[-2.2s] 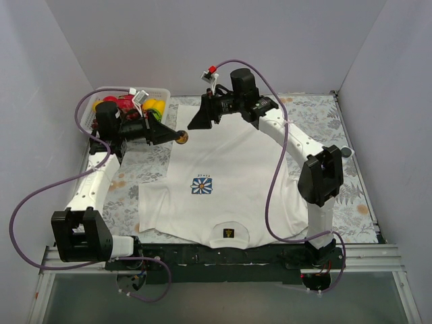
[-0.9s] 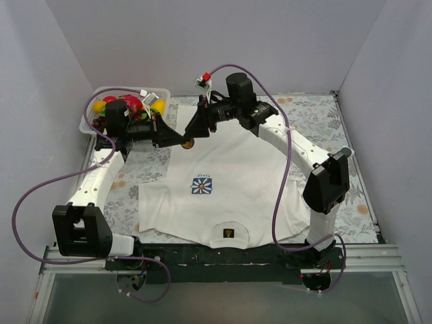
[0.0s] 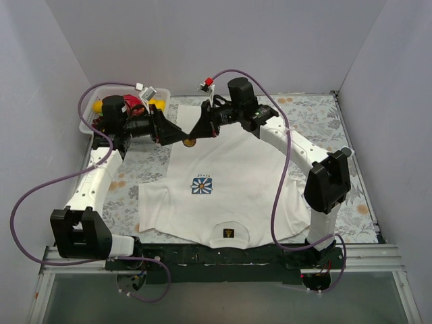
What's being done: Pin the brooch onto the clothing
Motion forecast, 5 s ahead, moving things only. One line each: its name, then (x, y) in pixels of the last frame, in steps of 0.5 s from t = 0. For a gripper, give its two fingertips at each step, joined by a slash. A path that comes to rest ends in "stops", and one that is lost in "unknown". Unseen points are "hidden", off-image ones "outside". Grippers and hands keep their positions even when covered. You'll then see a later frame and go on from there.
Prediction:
round brooch: (189, 140) (202, 129) (204, 124) (204, 126) (203, 136) (203, 137) (203, 127) hidden hidden (195, 124) (203, 129)
robot's left gripper: (181, 130)/(188, 136) (184, 124)/(190, 130) (204, 128)/(206, 131) (208, 128)/(208, 129) (206, 140)/(206, 140) (205, 141)/(205, 141) (206, 128)/(206, 128) (198, 129)/(199, 130) (194, 122)/(195, 123) (193, 124)/(194, 124) (202, 130)/(203, 131)
robot's right gripper: (189, 136)/(189, 136) (207, 125)/(207, 125) (205, 119)/(205, 119) (204, 124)/(207, 118) (210, 128)/(214, 106) (219, 152)/(222, 128) (211, 133)/(218, 113) (206, 114)/(212, 107) (203, 109)/(212, 110) (208, 100)/(218, 102) (203, 92)/(211, 92)

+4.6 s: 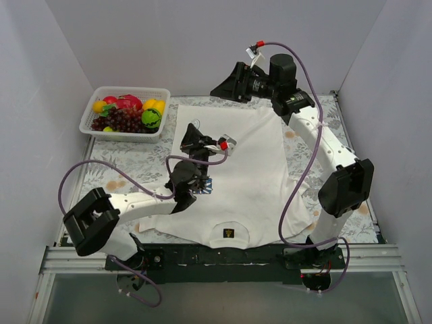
round brooch: (195, 124) (206, 130) (207, 130) (208, 128) (210, 125) (222, 117) hidden (226, 134) (223, 157) (208, 170) (210, 176)
robot's left gripper: (192, 123)/(193, 124) (203, 128)/(203, 129) (204, 127)/(204, 128) (204, 126)/(204, 127) (201, 119)/(204, 127) (189, 113)/(203, 125) (208, 112)/(230, 131) (187, 112)/(202, 119) (193, 149)/(196, 156) (207, 173)/(208, 176) (205, 167)/(208, 173)
robot's right gripper: (210, 93)/(219, 96) (202, 100)/(210, 101) (206, 121)/(212, 122) (209, 126)/(209, 126) (212, 122)/(212, 122) (225, 115)/(225, 115) (228, 118)/(228, 118) (232, 123)/(232, 123) (225, 155)/(225, 155) (209, 167)/(209, 167) (211, 174)/(211, 174)

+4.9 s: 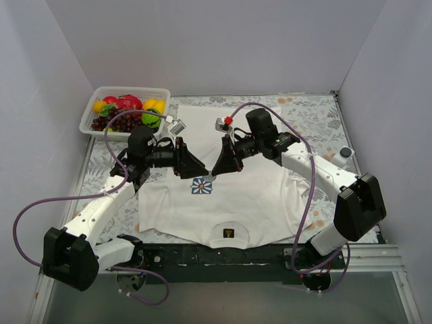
robot's left gripper: (205, 166)/(209, 172) (206, 173)/(207, 175) (208, 178)/(208, 178) (209, 178)/(210, 178) (209, 177)/(209, 177) (210, 175)/(210, 175) (210, 175)/(211, 177) (210, 174)/(210, 175) (209, 173)/(209, 173) stops

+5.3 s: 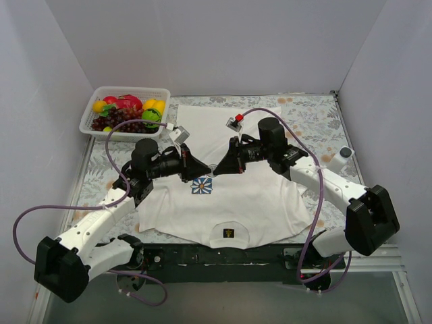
round brooch: (212, 170) (214, 170) (215, 169) (212, 165) (207, 163) hidden hidden hidden hidden hidden hidden
robot's left gripper: (212, 170)/(212, 171) (214, 172)/(214, 172) (213, 168)/(214, 168) (211, 167)/(211, 167) (206, 163)/(206, 163) (201, 160)/(201, 160) (194, 164)/(195, 164) (200, 182)/(201, 183) (195, 184)/(196, 184) (188, 189)/(189, 189) (191, 189)/(192, 189)
robot's right gripper: (212, 172)/(212, 172) (215, 174)/(215, 174) (225, 176)/(229, 153) (223, 173)/(229, 151) (223, 173)/(230, 153) (223, 174)/(230, 155) (222, 175)/(229, 157) (224, 175)/(233, 159) (237, 175)/(247, 165) (244, 175)/(253, 169) (245, 176)/(255, 172)

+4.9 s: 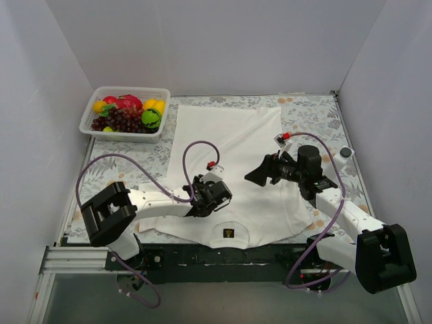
white T-shirt with daisy print: (226, 179) (226, 179) (226, 179) (226, 179) (226, 179) (227, 179) (230, 178) (233, 178) (236, 178) stops
robot's left gripper: (191, 189)/(192, 189) (194, 194)/(195, 194) (186, 197)/(187, 198) (191, 197)/(192, 197) (194, 198)/(195, 198) (202, 198)/(202, 199) (212, 198)/(213, 199) (223, 195)/(224, 195) (216, 191)/(217, 191) (214, 190)/(215, 190) (210, 188)/(211, 188)
robot's right gripper: (245, 176)/(255, 171) (247, 176)/(257, 172) (248, 175)/(258, 172) (248, 176)/(259, 173) (249, 176)/(260, 173) (251, 177)/(263, 174) (251, 179)/(262, 175) (251, 181)/(262, 178) (249, 183)/(260, 180) (240, 190)/(250, 184) (230, 192)/(237, 186)

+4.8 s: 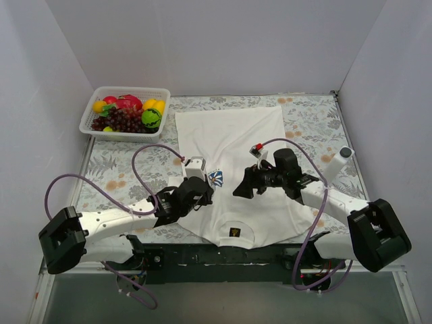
round brooch: (212, 187) (210, 187) (210, 187) (210, 186) (215, 190) (216, 192) stops
robot's right gripper: (233, 192)/(242, 186) (224, 196)/(231, 189) (224, 200)/(230, 194) (224, 195)/(231, 186) (222, 192)/(226, 174) (223, 200)/(221, 179) (223, 202)/(219, 184) (219, 203)/(216, 188) (218, 202)/(215, 191) stops

